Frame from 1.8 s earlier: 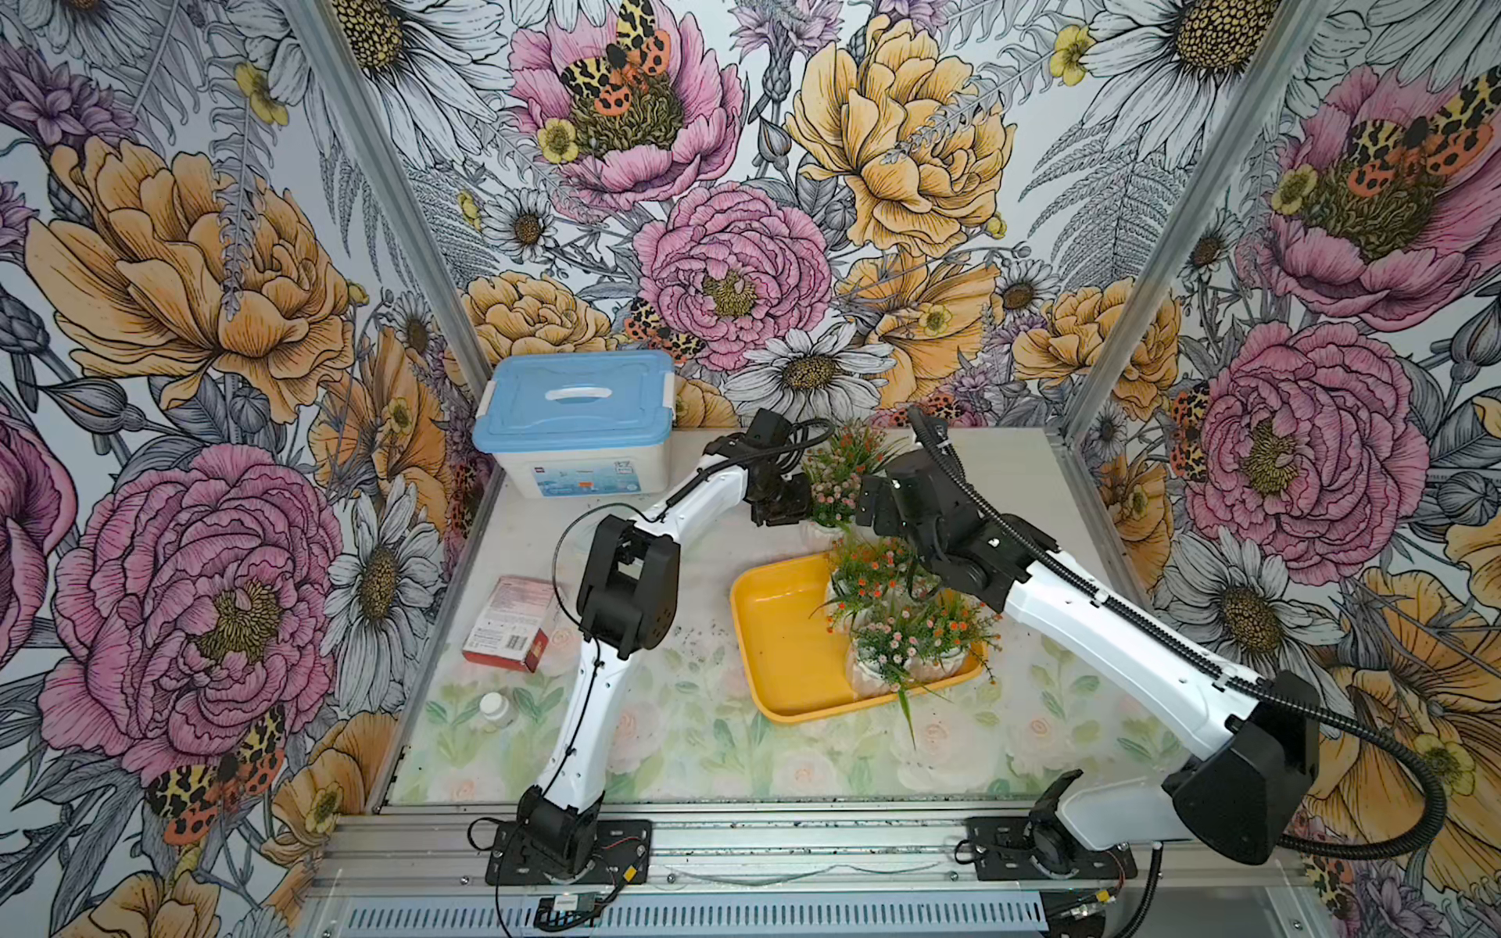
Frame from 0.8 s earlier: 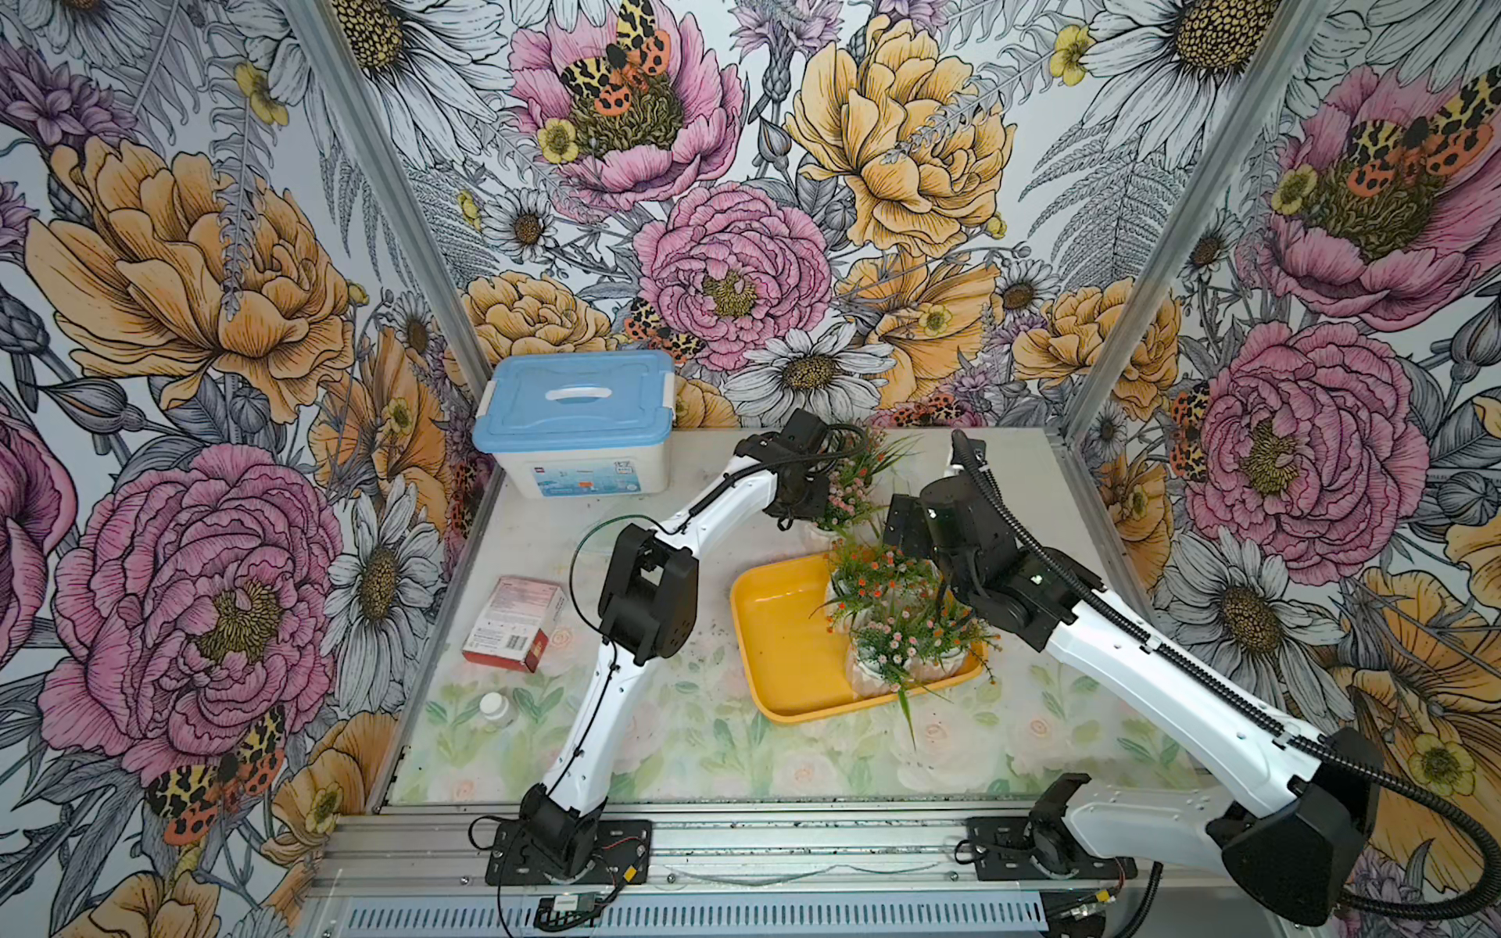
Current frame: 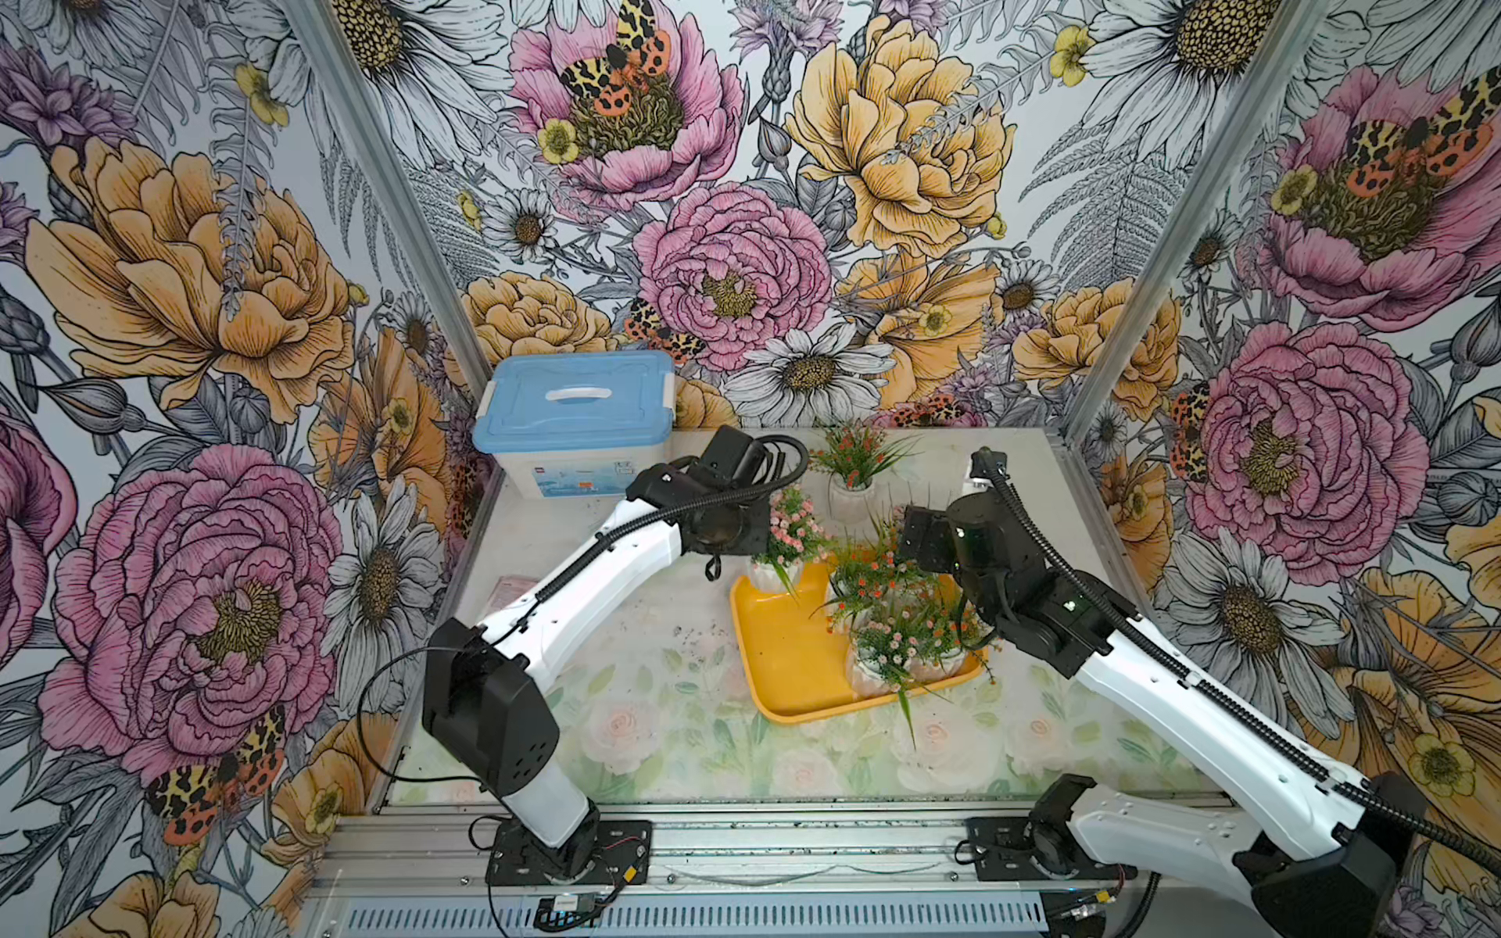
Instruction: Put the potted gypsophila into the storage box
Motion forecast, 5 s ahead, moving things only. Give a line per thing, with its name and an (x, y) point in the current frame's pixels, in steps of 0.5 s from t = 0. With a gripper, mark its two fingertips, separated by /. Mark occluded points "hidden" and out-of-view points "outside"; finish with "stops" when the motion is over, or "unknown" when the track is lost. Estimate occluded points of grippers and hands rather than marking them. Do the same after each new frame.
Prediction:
potted gypsophila with pink flowers: (781, 544) (795, 633) (827, 656) stops
potted gypsophila with red flowers: (854, 469) (854, 469) (854, 469) (854, 469) (854, 469) (854, 469) (852, 469) (842, 472) (818, 485) (804, 492) (803, 491)
left gripper: (772, 539)/(762, 558) (786, 631)/(779, 650) (819, 638)/(813, 659) (791, 551)/(787, 574) (791, 491)/(789, 514) (824, 467)/(824, 489) (829, 464)/(829, 485) (816, 471)/(818, 492) (794, 477)/(794, 500) (783, 481)/(781, 505) (777, 480)/(774, 504)
right gripper: (901, 553)/(908, 514) (905, 567)/(912, 528) (899, 596)/(906, 560) (903, 564)/(908, 525) (907, 515)/(914, 479) (908, 464)/(922, 435) (884, 457)/(898, 432) (850, 456)/(858, 434) (817, 470)/(818, 449) (809, 480)/(807, 459) (834, 465)/(839, 440)

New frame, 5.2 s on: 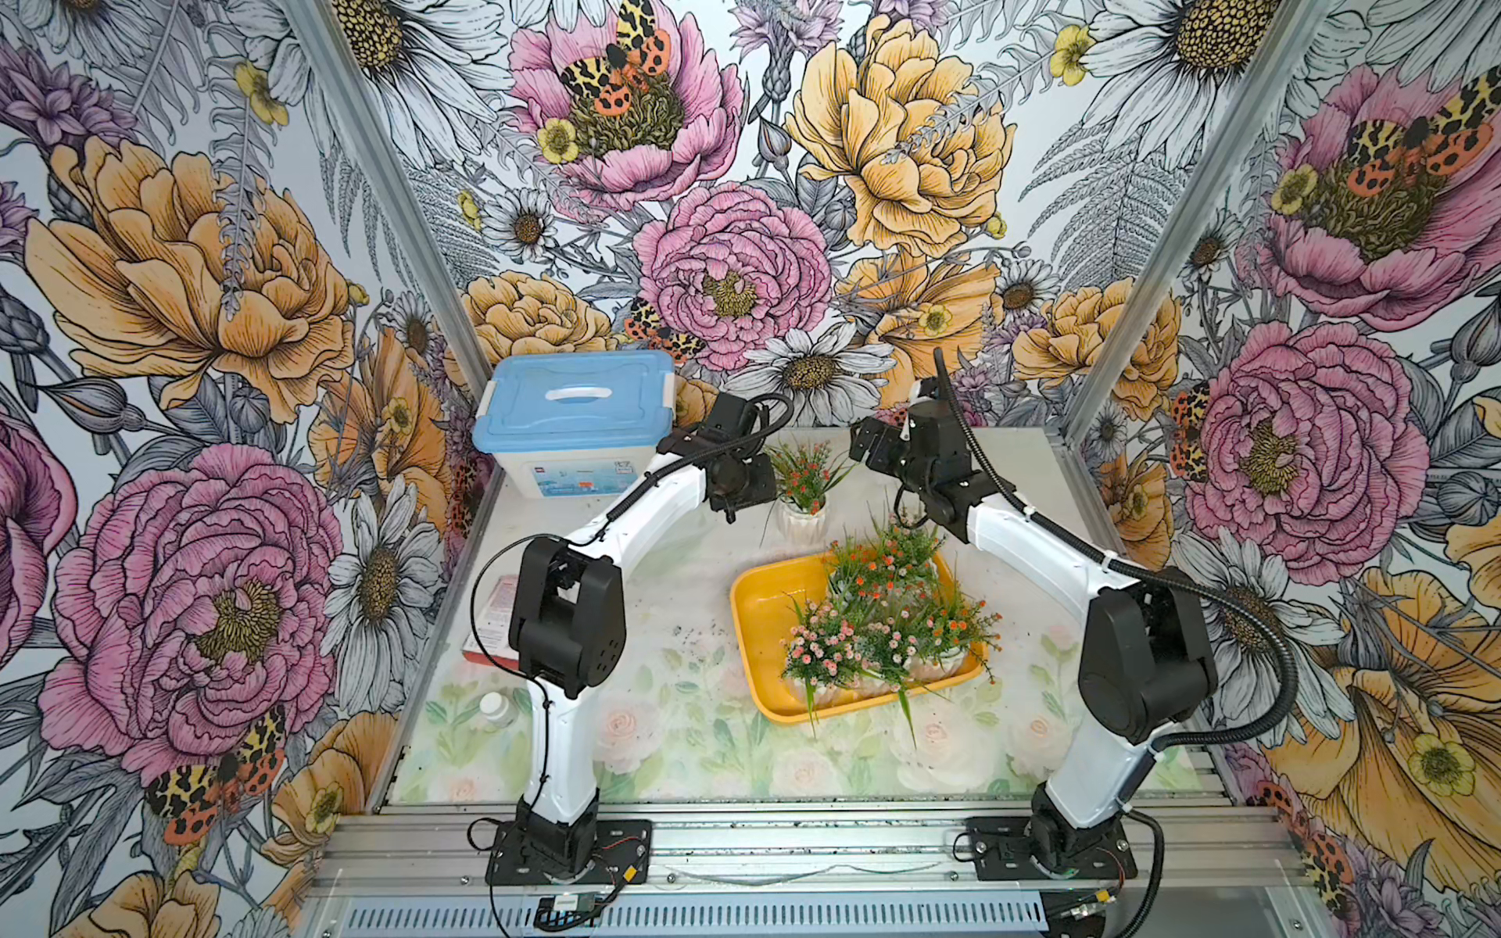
potted gypsophila with red flowers: (804, 490) (807, 490) (804, 495) (802, 500) (802, 502) (796, 502) (767, 502) (782, 557) (792, 580) stops
left gripper: (774, 478)/(772, 502) (788, 490)/(783, 514) (797, 490)/(790, 514) (805, 491)/(796, 514) (809, 492)/(800, 516) (801, 493)/(792, 516) (760, 495)/(751, 516) (775, 552)/(766, 573) (785, 573)/(776, 594) (762, 563)/(758, 587) (695, 532)/(702, 558)
right gripper: (849, 455)/(858, 427) (868, 481)/(875, 448) (861, 495)/(865, 462) (857, 496)/(865, 462) (854, 499)/(861, 464) (861, 501)/(868, 465) (898, 506)/(905, 469) (947, 542)/(958, 504) (965, 570)/(981, 535) (989, 570)/(1007, 536) (1021, 564)/(1041, 531)

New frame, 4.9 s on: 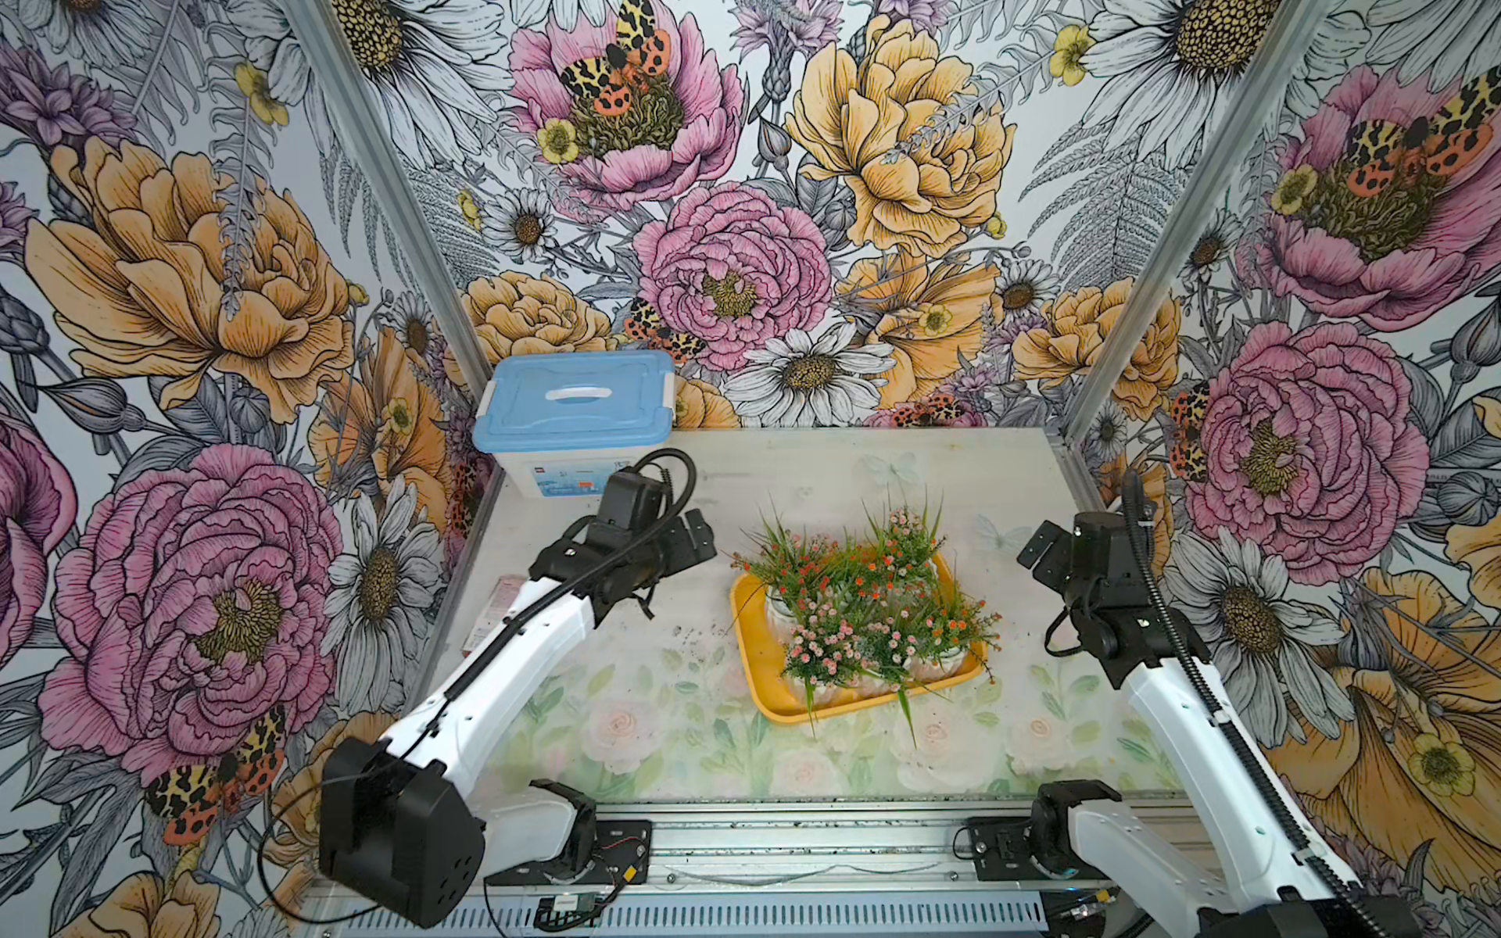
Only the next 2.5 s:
left gripper: (706, 528)/(713, 553) (636, 557)/(644, 582) (608, 569)/(621, 592) (613, 557)/(630, 578) stops
right gripper: (1018, 560)/(1039, 528) (1031, 589)/(1047, 554) (1009, 603)/(1025, 573) (982, 586)/(995, 557) stops

